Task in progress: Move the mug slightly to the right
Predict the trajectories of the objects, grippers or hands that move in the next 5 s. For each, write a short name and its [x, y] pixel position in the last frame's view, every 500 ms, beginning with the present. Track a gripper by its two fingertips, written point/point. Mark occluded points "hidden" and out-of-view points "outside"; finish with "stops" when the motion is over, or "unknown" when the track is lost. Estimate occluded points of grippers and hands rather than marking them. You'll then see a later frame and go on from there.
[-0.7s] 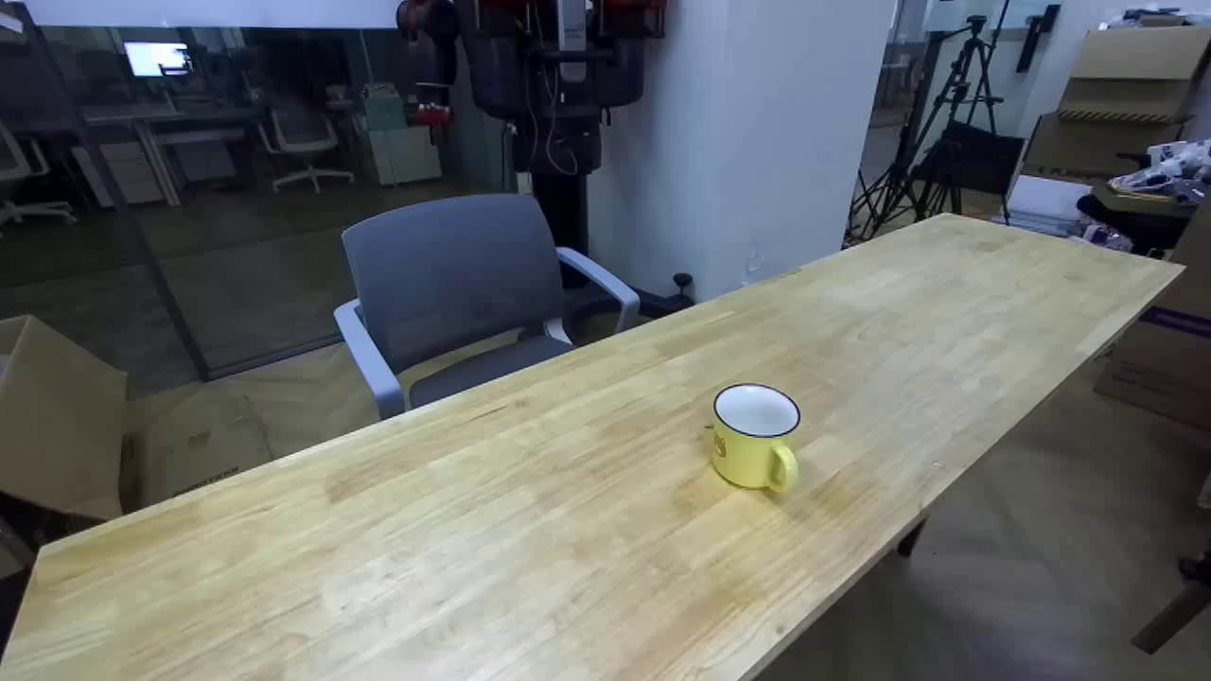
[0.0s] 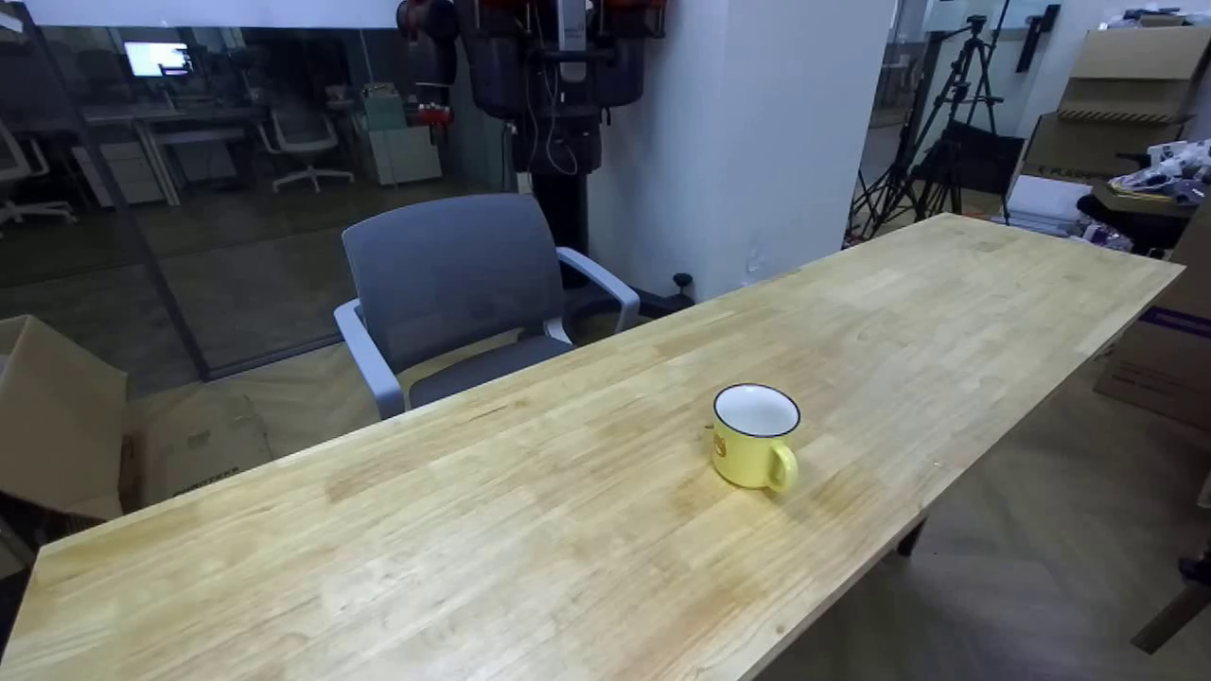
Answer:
gripper: outside outside [1027, 31]/[955, 34] [931, 168]/[870, 188] [911, 179]/[851, 200] [827, 253]/[778, 274] [791, 295]/[746, 320] [782, 335]/[742, 366] [790, 366]/[763, 414] [789, 359]/[764, 408] [761, 359]/[744, 401]

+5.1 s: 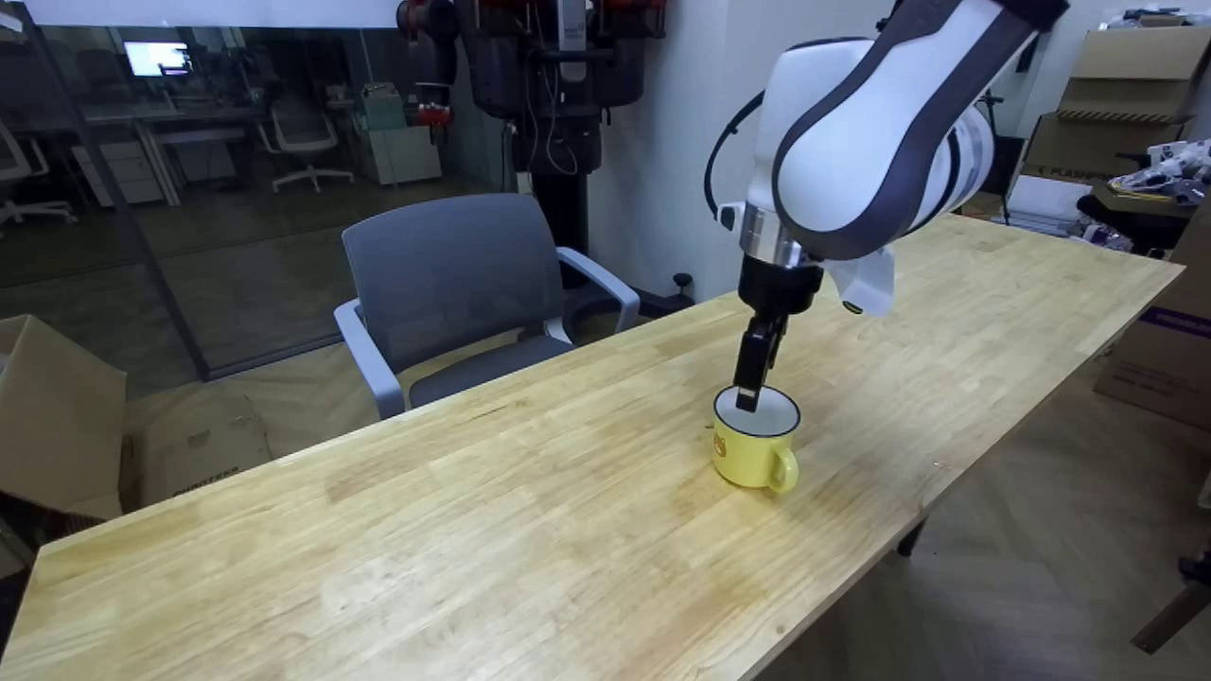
yellow mug: [755, 437] [755, 437] [759, 439] [759, 441] [759, 441] [759, 441] [751, 436] [745, 432] [740, 429] [754, 392] [791, 363]
gripper: [763, 367]/[746, 407] [793, 377]/[775, 414] [811, 374]/[792, 410] [801, 366]/[781, 401] [786, 360]/[766, 394] [776, 372]/[756, 405] [761, 394]/[752, 411] [753, 404]/[751, 408] [751, 403]/[748, 407] [776, 370]/[771, 372] [819, 352]/[814, 353]

